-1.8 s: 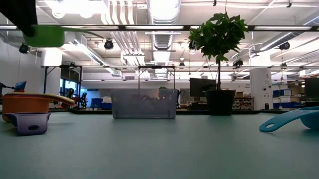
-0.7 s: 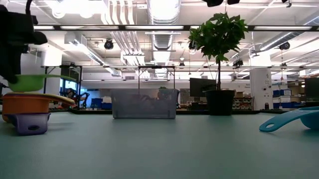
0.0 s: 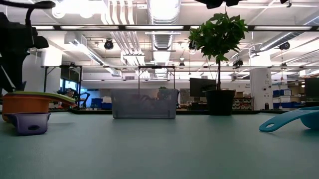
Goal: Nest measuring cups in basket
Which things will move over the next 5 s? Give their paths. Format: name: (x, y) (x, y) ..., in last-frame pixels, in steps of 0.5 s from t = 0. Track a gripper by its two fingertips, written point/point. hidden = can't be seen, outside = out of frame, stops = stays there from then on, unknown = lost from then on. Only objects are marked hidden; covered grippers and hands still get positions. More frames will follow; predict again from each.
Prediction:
blue measuring cup: (305, 119) (305, 119) (305, 119) (305, 119) (305, 119) (305, 119) (279, 117) (274, 117) (275, 118) (255, 109) (172, 61)
robot's left gripper: (17, 88)/(11, 90) (22, 73)/(12, 75) (80, 5)/(77, 3) (85, 19)/(82, 20) (89, 23)/(88, 24) (92, 20)/(91, 22) (92, 20)/(91, 21) (93, 19)/(92, 20) (93, 19)/(92, 20) (95, 16)/(94, 17) outside
robot's right gripper: outside outside outside/(198, 8) (303, 54)/(291, 63) outside outside (280, 96)/(280, 96) (285, 81)/(280, 82) (315, 116)/(291, 112) (260, 104)/(260, 104) (167, 51)/(167, 51)

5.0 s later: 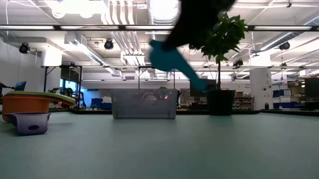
blue measuring cup: (172, 61) (90, 56) (65, 63) (48, 69) (45, 70) (41, 71) (44, 68) (35, 83) (33, 96) stops
robot's right gripper: (167, 51)/(167, 51) (88, 45)/(88, 45) (63, 52)/(63, 52) (46, 56)/(46, 56) (37, 50)/(37, 50) (39, 57)/(39, 57) (43, 58)/(43, 58) (37, 63)/(39, 63) (38, 65)/(42, 65) (72, 53)/(72, 53) (96, 76)/(96, 76)

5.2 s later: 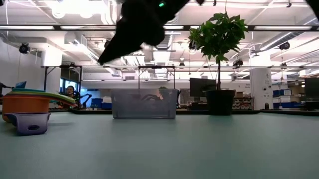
robot's left gripper: outside (95, 6)/(96, 5) (74, 71)/(75, 71) (50, 92)/(51, 93) (52, 99)/(54, 100) (57, 89)/(58, 90) (48, 98)/(49, 98) (54, 97)/(54, 97) (63, 91)/(63, 91) (64, 96)/(64, 96) (69, 88)/(69, 88)
robot's right gripper: (104, 62)/(104, 62) (148, 11)/(148, 11) outside outside stops

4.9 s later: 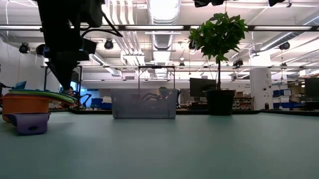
purple measuring cup: (30, 123) (30, 123) (30, 123) (30, 123) (30, 123) (30, 123) (30, 123) (30, 123) (30, 123) (28, 123) (29, 111)
robot's left gripper: (66, 89)/(66, 89) (65, 94)/(65, 94) (68, 88)/(68, 88) (44, 84)/(44, 84) (51, 95)/(51, 95) (57, 93)/(57, 93) (60, 80)/(60, 80) (41, 69)/(40, 69) (18, 102)/(21, 99) (19, 117)/(22, 117) (23, 117)/(23, 117)

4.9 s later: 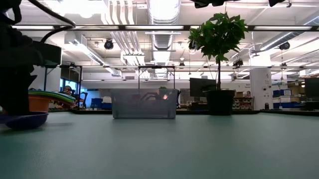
purple measuring cup: (21, 120) (58, 72) (39, 71) (27, 73) (28, 79) (28, 84) (24, 88) (21, 91) (19, 93) stops
robot's left gripper: (23, 121)/(23, 121) (64, 74)/(64, 74) (38, 73)/(38, 73) (20, 71)/(20, 71) (23, 76)/(23, 76) (23, 81)/(23, 81) (20, 82)/(25, 83) (15, 83)/(23, 84) (20, 73)/(26, 74) outside outside
robot's right gripper: outside outside outside (189, 16)/(189, 16) (188, 15)/(188, 15) (188, 15)/(188, 15) stops

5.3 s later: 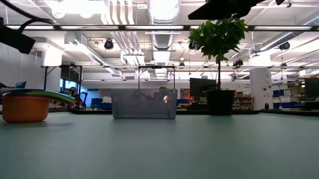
purple measuring cup: (19, 93) (25, 93) (29, 93) (32, 94) (34, 94) stops
robot's left gripper: outside (23, 81)/(23, 81) (14, 92)/(14, 92) (51, 91)/(51, 91) (56, 84)/(56, 84) (54, 57)/(54, 57) (47, 66)/(41, 67) (58, 74)/(54, 78) (41, 80)/(33, 82) (24, 78)/(5, 84) (25, 96)/(10, 105)
robot's right gripper: (189, 17)/(189, 17) (189, 17)/(189, 17) (189, 18)/(189, 18) (189, 18)/(189, 18) (190, 20)/(190, 20) (190, 21)/(190, 21) (190, 22)/(190, 22) (191, 23)/(191, 23) (191, 24)/(191, 24) (192, 27)/(192, 27) (192, 28)/(192, 28)

